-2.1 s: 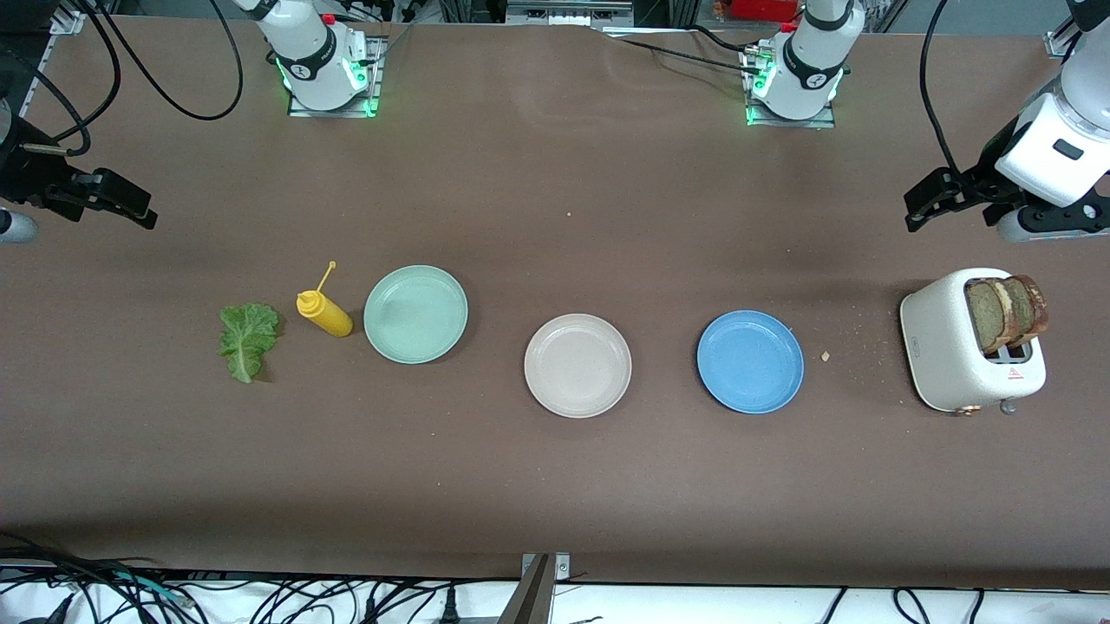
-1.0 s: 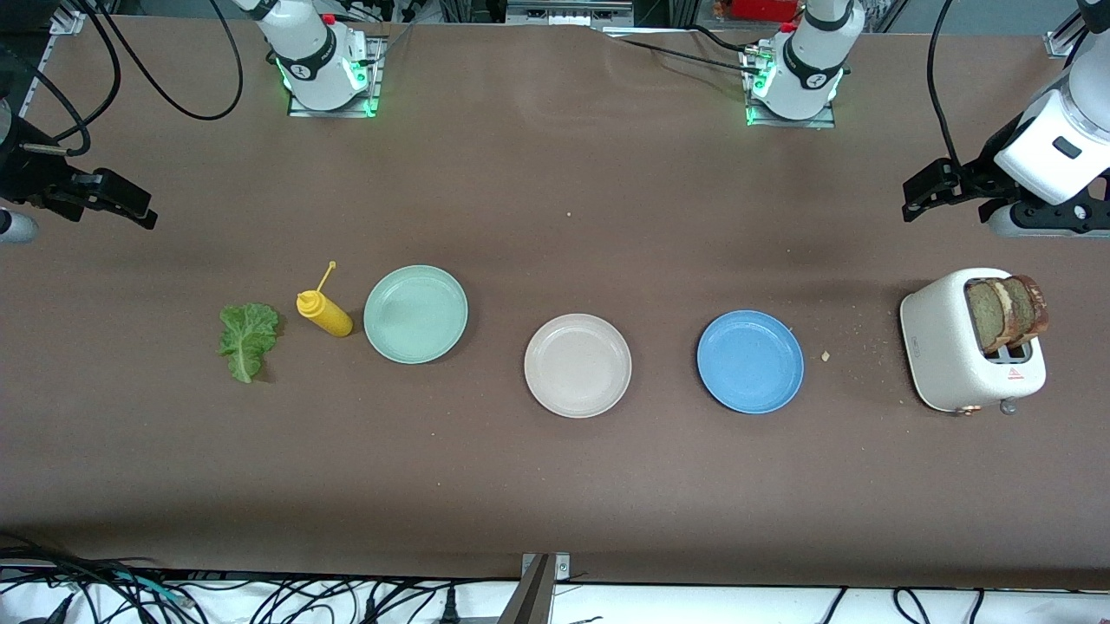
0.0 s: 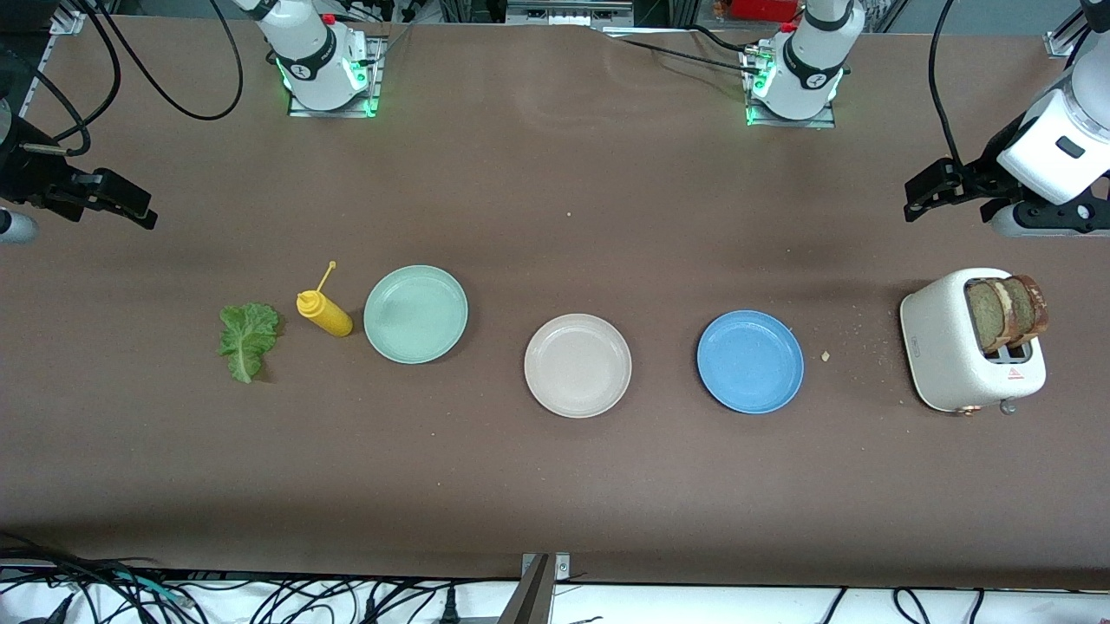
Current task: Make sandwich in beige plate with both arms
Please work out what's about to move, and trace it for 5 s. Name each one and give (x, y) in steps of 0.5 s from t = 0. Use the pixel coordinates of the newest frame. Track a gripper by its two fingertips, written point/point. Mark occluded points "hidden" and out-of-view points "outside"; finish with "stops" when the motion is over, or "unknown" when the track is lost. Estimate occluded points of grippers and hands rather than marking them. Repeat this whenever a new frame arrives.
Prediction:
robot's left gripper: (909, 214)/(979, 215) (909, 214)/(979, 215) (909, 214)/(979, 215) (909, 214)/(979, 215) (909, 214)/(979, 215) (909, 214)/(980, 214) (909, 213)/(980, 214) (909, 213)/(980, 213) (910, 213)/(981, 214) (910, 218)/(980, 218) (952, 248)/(1021, 241)

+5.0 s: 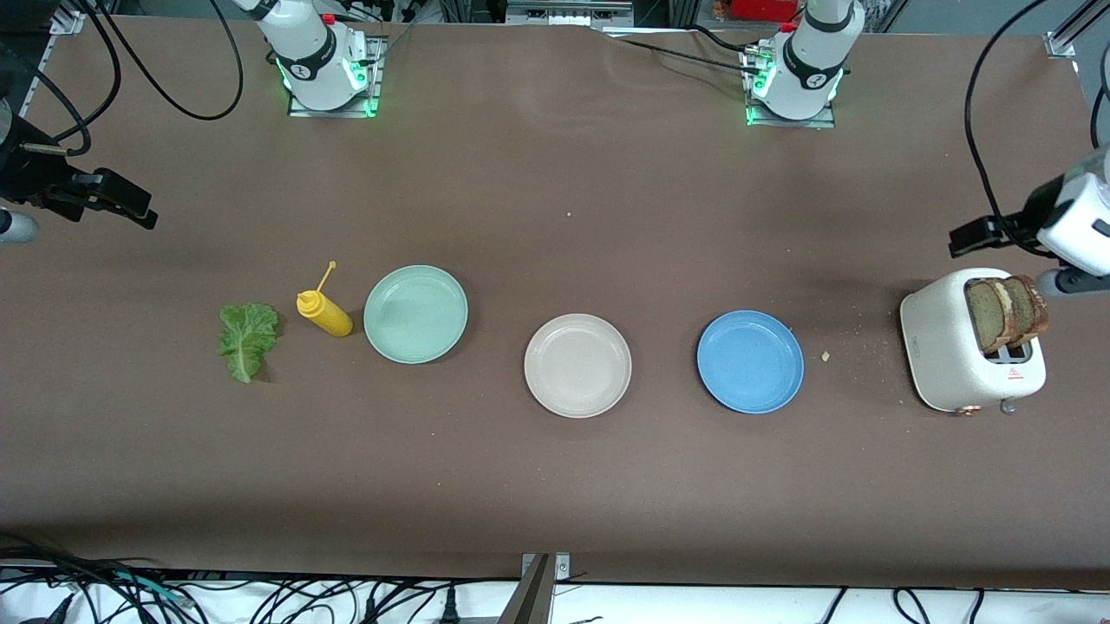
bread slice: (985, 319) (985, 319) (985, 319) (987, 317) (993, 309) (982, 300) (848, 300) (718, 307) (629, 324) (590, 341) (592, 352)
robot's left gripper: (953, 249)/(1021, 241) (987, 299)/(1053, 295) (966, 323)/(1022, 320) (968, 311)/(995, 310) (996, 305)/(1003, 305) (1008, 284)/(1015, 285) (868, 285)/(873, 287) (727, 292)/(730, 293) (641, 327)/(643, 327) (605, 339)/(608, 340) (598, 343)/(611, 349)

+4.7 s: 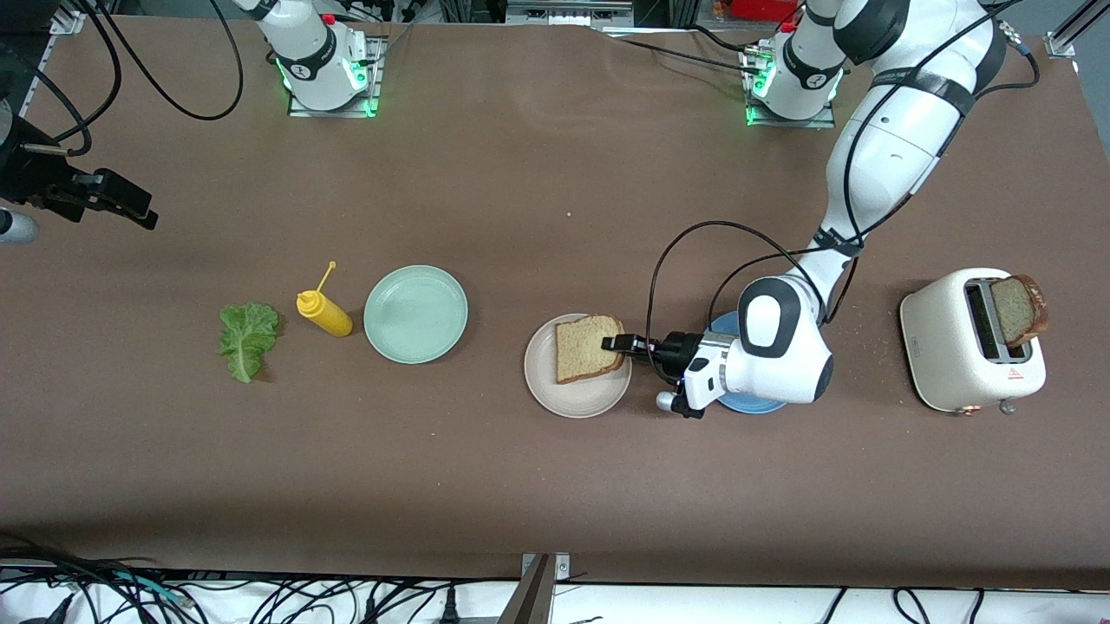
robot's left gripper: (603, 342)/(606, 344) (602, 345)/(622, 356) (641, 355)/(671, 378) (705, 344)/(744, 372) (805, 306)/(861, 328) (888, 262)/(956, 280) (898, 215)/(968, 231) stops
robot's right gripper: (82, 216)/(150, 223) (82, 216)/(150, 223) (82, 216)/(150, 223) (83, 216)/(151, 224) (94, 218)/(161, 223) (121, 227)/(184, 210) (155, 247)/(206, 207) (179, 275)/(210, 225) (215, 295)/(228, 241) (247, 313)/(253, 260) (280, 327)/(283, 278)

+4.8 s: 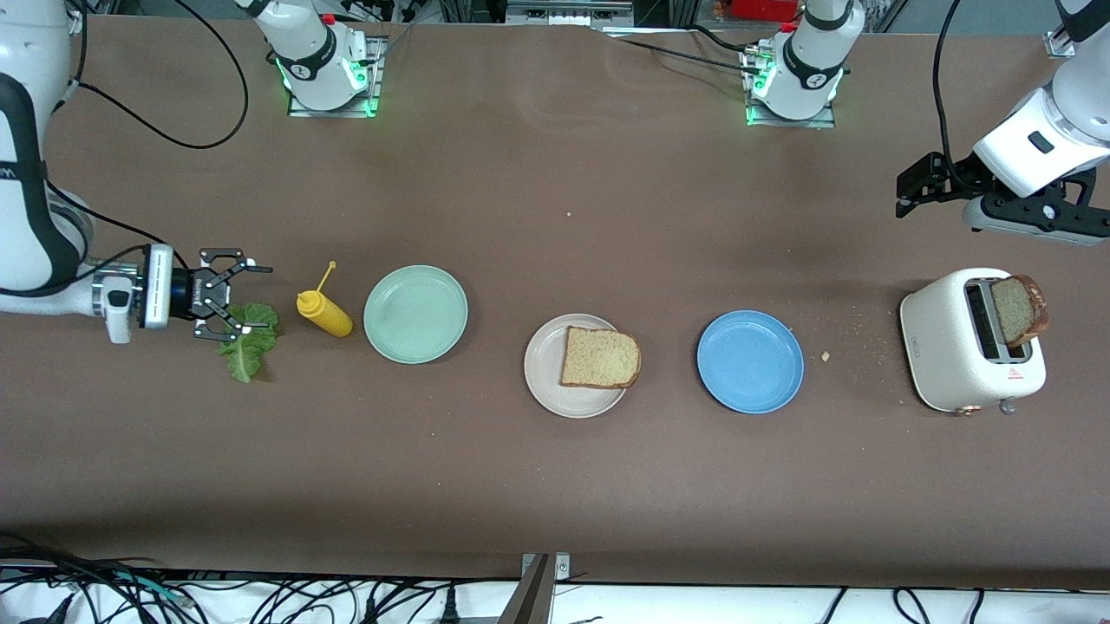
yellow mustard bottle: (324, 312) (324, 312) (324, 312) (324, 312) (324, 312) (324, 312) (320, 316) (309, 325) (302, 324) (330, 322) (390, 309)
robot's right gripper: (267, 322)/(270, 272) (289, 329)/(292, 282) (298, 331)/(301, 286) (315, 332)/(318, 288) (336, 335)/(338, 291) (342, 325)/(343, 303) (338, 323)/(339, 317) (328, 333)/(329, 328) (319, 329)/(320, 323) (338, 322)/(340, 316) (382, 315)/(385, 310)

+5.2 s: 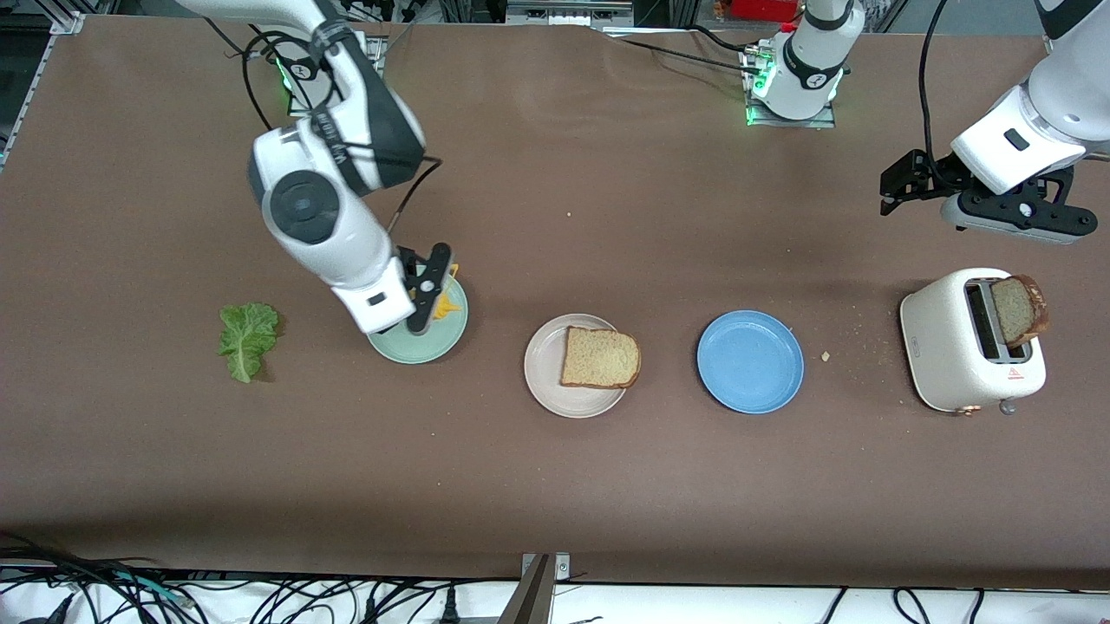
yellow mustard bottle: (423, 298) (445, 290) (471, 301) (472, 314) (473, 314) (461, 312) (433, 312) (401, 316) (365, 314) (330, 312) (311, 312)
robot's right gripper: (402, 310)/(404, 304) (441, 301)/(443, 295) (465, 310)/(465, 307) (462, 325)/(463, 322) (465, 326)/(465, 323) (462, 322)/(464, 318) (437, 316)/(439, 313) (403, 316)/(404, 312) (357, 313)/(357, 309) (328, 307)/(327, 303) (331, 314)/(331, 310)

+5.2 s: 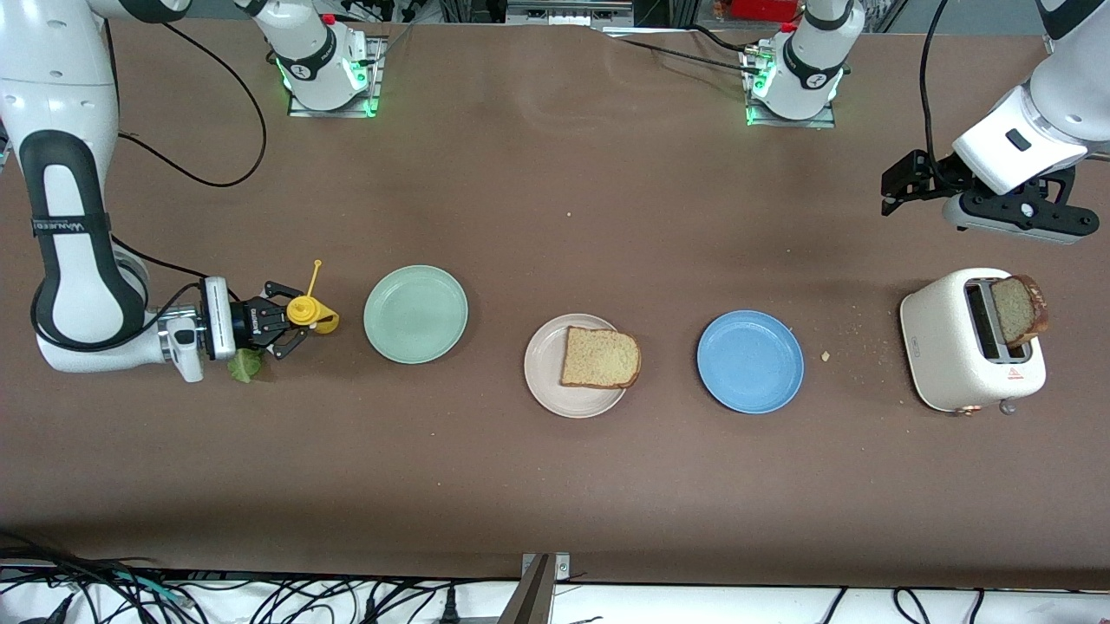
robot's right gripper: (332, 315)/(331, 312) (344, 316)/(344, 313) (348, 316)/(347, 313) (342, 322)/(340, 309) (315, 339)/(309, 302) (255, 341)/(250, 292) (191, 334)/(201, 285) (159, 341)/(189, 302) (160, 339)/(204, 321) (174, 344)/(220, 343) (219, 353)/(262, 360)

